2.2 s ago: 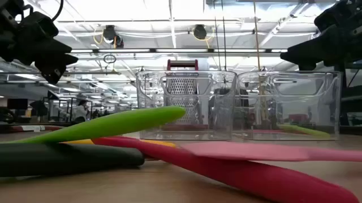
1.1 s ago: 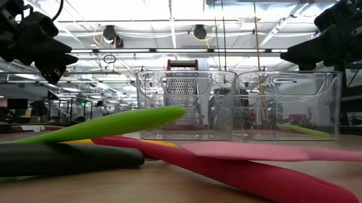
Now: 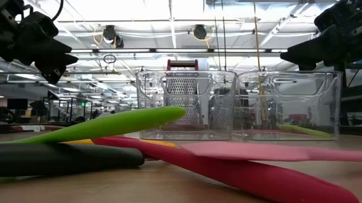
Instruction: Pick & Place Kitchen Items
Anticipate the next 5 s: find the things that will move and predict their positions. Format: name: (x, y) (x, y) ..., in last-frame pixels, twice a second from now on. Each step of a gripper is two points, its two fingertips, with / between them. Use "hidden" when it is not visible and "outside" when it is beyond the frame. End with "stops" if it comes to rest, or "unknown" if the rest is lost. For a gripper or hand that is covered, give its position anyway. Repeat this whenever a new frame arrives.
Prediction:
robot's left gripper: (77, 60)/(70, 51) (77, 60)/(70, 51) (77, 60)/(70, 51) (77, 60)/(70, 51) (77, 60)/(70, 51) (79, 60)/(72, 53) (80, 60)/(74, 53) (89, 36)/(85, 29) (88, 33)/(84, 24) stops
robot's right gripper: (286, 54)/(280, 59) (286, 54)/(280, 59) (287, 54)/(280, 59) (286, 54)/(280, 59) (287, 54)/(280, 59) (286, 54)/(280, 59) (286, 54)/(280, 59) (286, 48)/(280, 54) (284, 26)/(278, 35) (284, 24)/(279, 33) (281, 28)/(276, 37)

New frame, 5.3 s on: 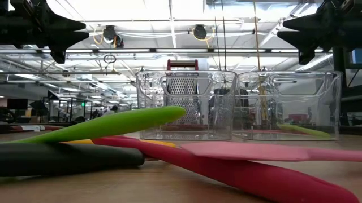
robot's left gripper: (89, 34)/(86, 26) (90, 36)/(87, 27) (98, 53)/(97, 46) (108, 62)/(108, 56) (109, 56)/(106, 48) (113, 62)/(114, 56) (114, 63)/(116, 58) (108, 69)/(112, 65) (108, 74)/(112, 69) (86, 104)/(91, 102) (76, 116)/(83, 115)

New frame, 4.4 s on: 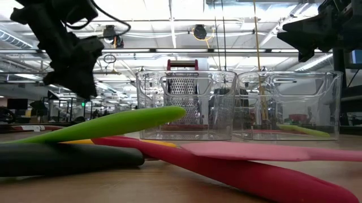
brown wooden spoon: (58, 129) (58, 129) (58, 129) (58, 129) (58, 129) (66, 114) (78, 90) (91, 64) (103, 33) (116, 2) (144, 12)
robot's left gripper: (90, 101)/(96, 98) (78, 115)/(85, 113) (75, 117)/(82, 115) (67, 132)/(79, 133) (72, 134)/(79, 136) (78, 132)/(80, 133) (92, 106)/(94, 106) (118, 60)/(118, 59) outside outside (167, 7)/(168, 6)

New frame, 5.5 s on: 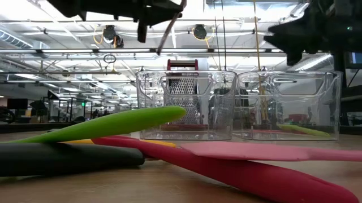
brown wooden spoon: (173, 23) (193, 19) (205, 16) (205, 14) (205, 13) (205, 17) (206, 23) (213, 23) (237, 37) (254, 61) (264, 80)
robot's left gripper: (182, 9)/(183, 8) outside outside outside outside outside (213, 3)/outside (205, 9)/(210, 4) (192, 25)/(196, 21) (183, 38)/(187, 35) (174, 29)/(176, 25)
robot's right gripper: (264, 33)/(260, 41) (239, 27)/(236, 35) (214, 19)/(216, 32) (197, 11)/(202, 28) (196, 9)/(200, 23) (198, 16)/(198, 18) (197, 21)/(198, 22) (203, 23)/(203, 25) (226, 41)/(227, 43) (243, 64)/(244, 66) (253, 89)/(254, 90)

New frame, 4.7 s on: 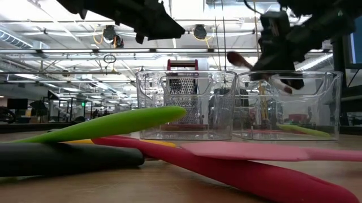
brown wooden spoon: (260, 73) (267, 85) (273, 77) (274, 82) (278, 91) (277, 93) (278, 96) (278, 101) (274, 105) (272, 118) (274, 133)
robot's left gripper: (180, 33)/(183, 30) (172, 33)/(174, 30) (171, 35)/(174, 31) (171, 38)/(173, 35) (172, 36)/(174, 33) (172, 37)/(174, 33) (172, 37)/(174, 33) (172, 37)/(174, 33) (172, 38)/(173, 35) (172, 39)/(173, 35) (171, 36)/(172, 32)
robot's right gripper: (250, 81)/(251, 83) (256, 91)/(257, 93) (257, 85)/(259, 87) (264, 93)/(266, 94) (265, 103)/(268, 104) (264, 106)/(267, 107) (264, 106)/(267, 108) (267, 113)/(270, 115) (262, 112)/(266, 114) (258, 110)/(266, 114) (255, 83)/(258, 86)

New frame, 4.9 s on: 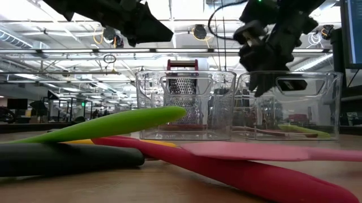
robot's left gripper: (171, 37)/(173, 33) (166, 40)/(166, 35) (131, 32)/(128, 23) (116, 39)/(113, 30) (116, 38)/(111, 30) (116, 38)/(111, 30) (116, 39)/(111, 32) (115, 40)/(110, 32) (116, 38)/(111, 31) (120, 38)/(116, 31) (120, 38)/(116, 31)
robot's right gripper: (253, 92)/(257, 96) (272, 54)/(272, 54) (279, 36)/(279, 36) (289, 23)/(289, 23) (294, 17)/(294, 17) (280, 27)/(280, 27) (285, 53)/(285, 53) (320, 81)/(320, 81) (319, 92)/(321, 92) (296, 90)/(298, 90) (285, 95)/(287, 95)

